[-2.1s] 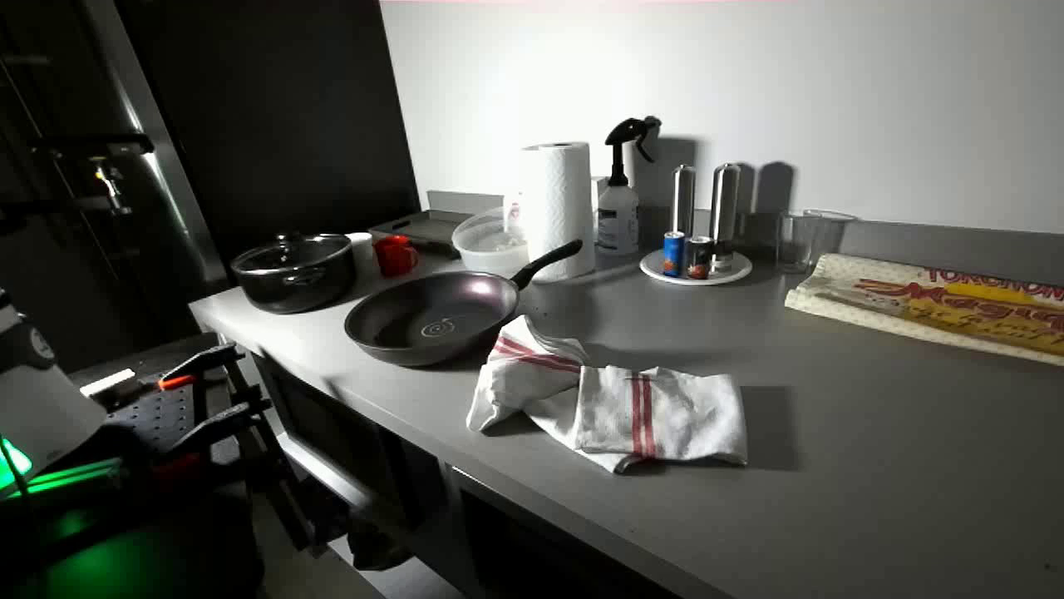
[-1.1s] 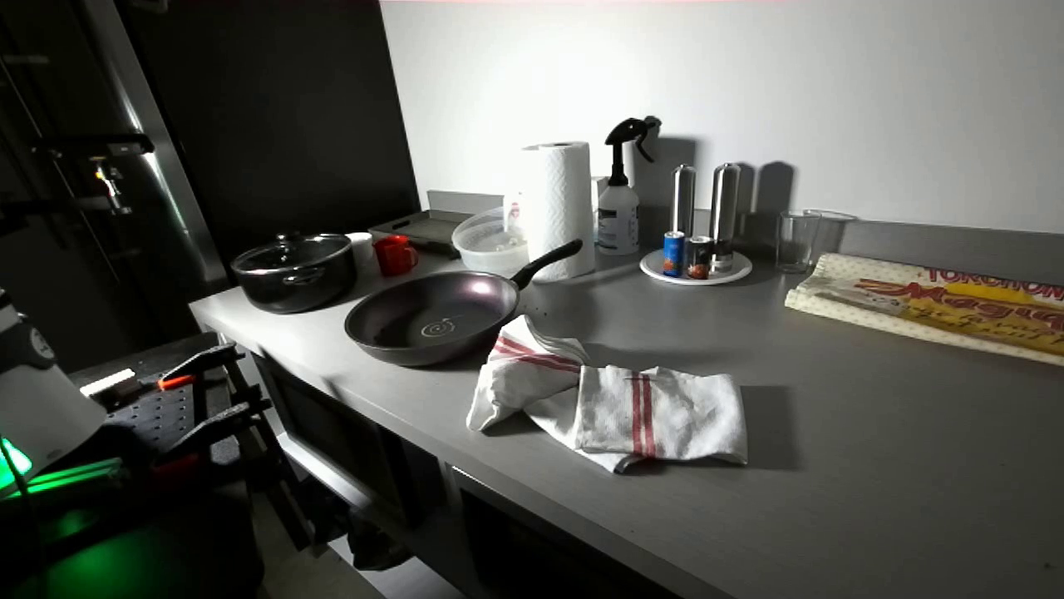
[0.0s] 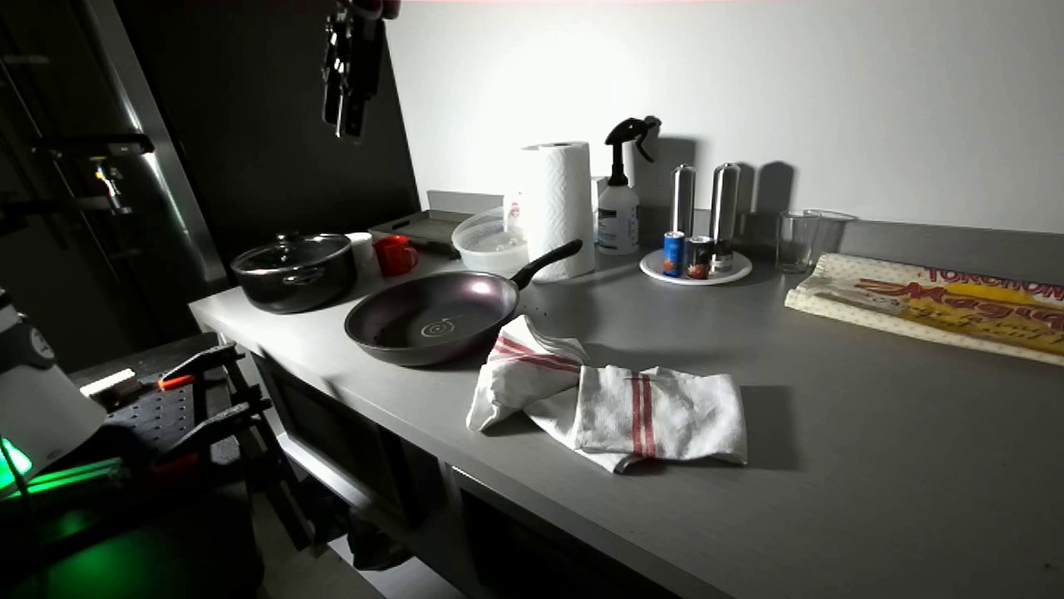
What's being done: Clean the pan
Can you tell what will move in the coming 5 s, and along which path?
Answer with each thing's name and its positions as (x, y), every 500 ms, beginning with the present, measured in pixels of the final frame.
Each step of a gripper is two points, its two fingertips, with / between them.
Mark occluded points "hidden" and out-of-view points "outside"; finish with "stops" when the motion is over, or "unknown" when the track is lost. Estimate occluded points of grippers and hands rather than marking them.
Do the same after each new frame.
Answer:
gripper: (352, 143)/(338, 130) (405, 180)/(387, 165) (451, 212)/(428, 195) (499, 247)/(470, 229) (534, 278)/(502, 259) (559, 313)/(527, 290) (570, 335)/(540, 311) (565, 352)/(537, 326) (560, 367)/(536, 338) (547, 369)/(526, 338) (534, 362)/(524, 347)

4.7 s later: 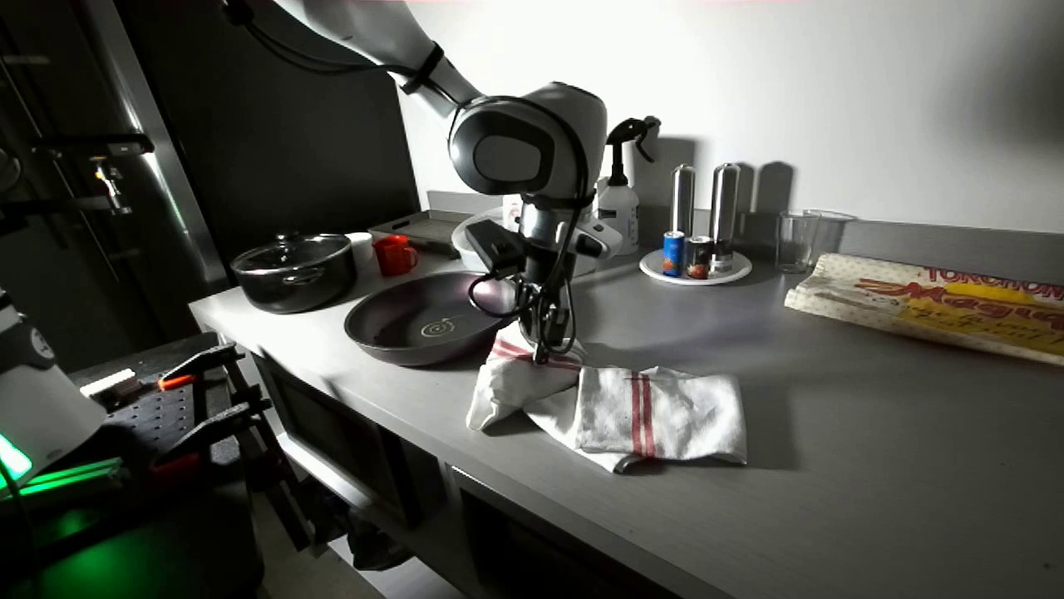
white towel with red stripes: (522, 373) (520, 371) (520, 364) (534, 334) (534, 299) (517, 257) (474, 242) (437, 258) (416, 283) (434, 304) (450, 316)
gripper: (540, 366)/(524, 341) (531, 358)/(527, 351) (533, 345)/(531, 343) (541, 310)/(539, 308) (536, 268)/(535, 267) (522, 220)/(520, 219) (477, 203)/(475, 203) (434, 219)/(431, 219) (422, 248)/(419, 247) (442, 274)/(440, 274) (464, 300)/(462, 299)

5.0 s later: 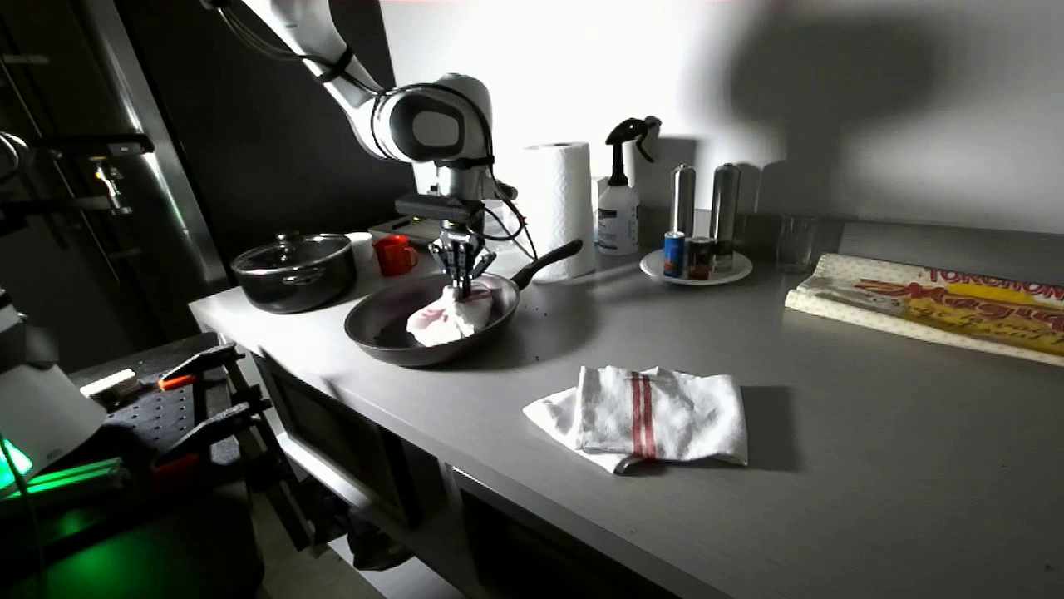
white towel with red stripes: (450, 316) (458, 323) (464, 324) (446, 326) (428, 327) (407, 328) (394, 326) (412, 326) (453, 322) stops
gripper: (464, 300)/(462, 299) (490, 338)/(487, 338) (494, 339)/(491, 339) (488, 337)/(485, 337) (462, 332)/(458, 332) (435, 327)/(432, 328) (417, 327)/(414, 327) (430, 323)/(427, 324) (491, 315)/(488, 316) (504, 324)/(501, 325) (496, 320)/(493, 321)

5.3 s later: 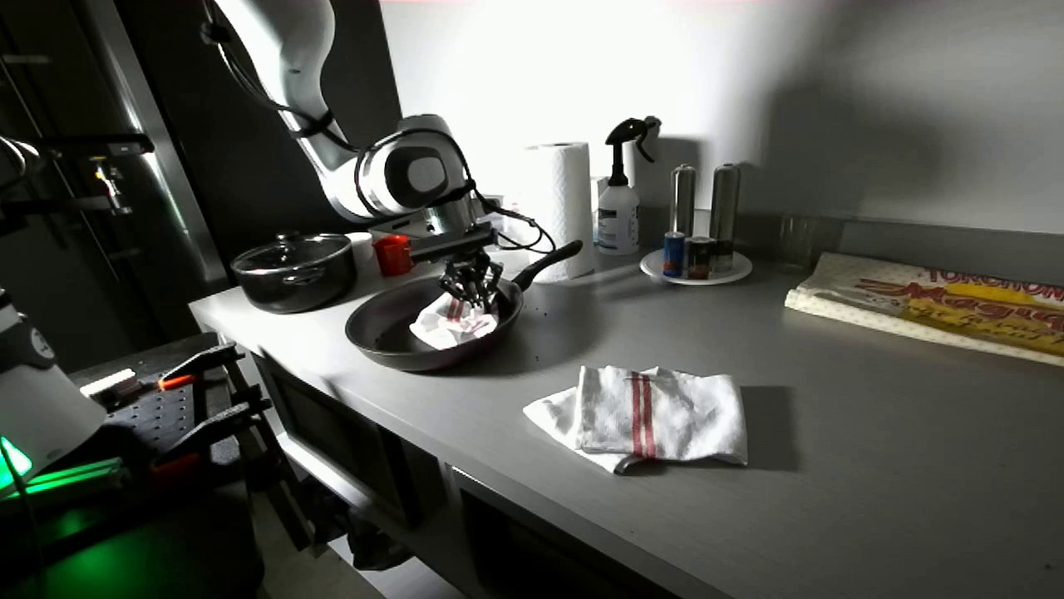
white towel with red stripes: (454, 321) (436, 323) (417, 324) (420, 328) (442, 328) (450, 326) (484, 309) (516, 283) (539, 303) (561, 335) (565, 346)
gripper: (487, 316)/(485, 316) (464, 312)/(461, 313) (446, 316)/(443, 317) (452, 323)/(449, 324) (474, 339)/(471, 340) (480, 339)/(477, 339) (500, 295)/(497, 295) (528, 254)/(524, 255) (564, 252)/(560, 252) (566, 303)/(563, 302) (568, 330)/(566, 329)

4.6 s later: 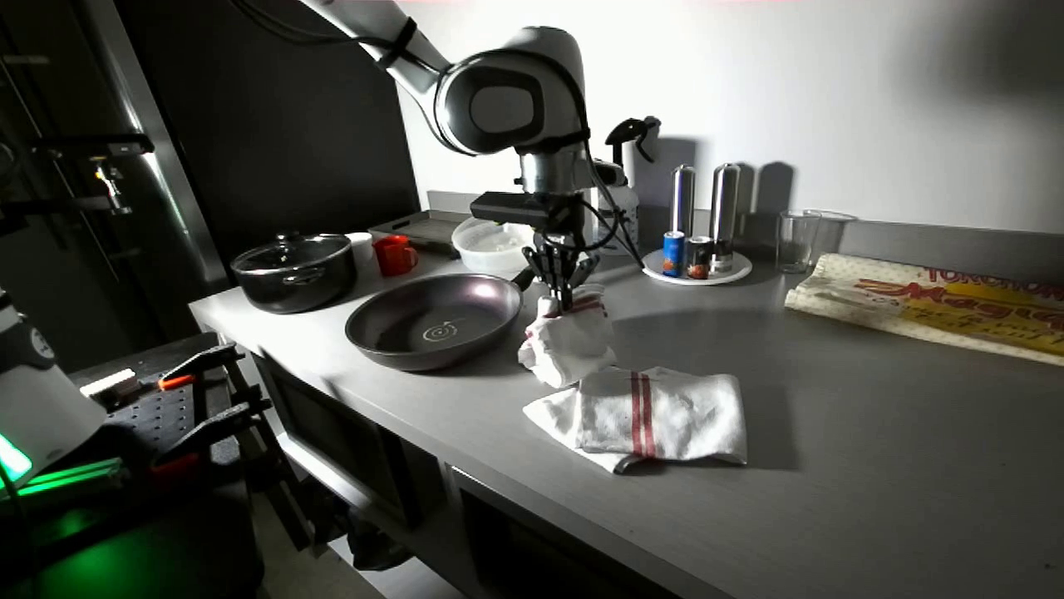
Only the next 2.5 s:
gripper: (565, 312)/(562, 311) (570, 331)/(567, 330) (571, 338)/(568, 337) (582, 343)/(560, 334) (598, 338)/(554, 322) (599, 325)/(554, 311)

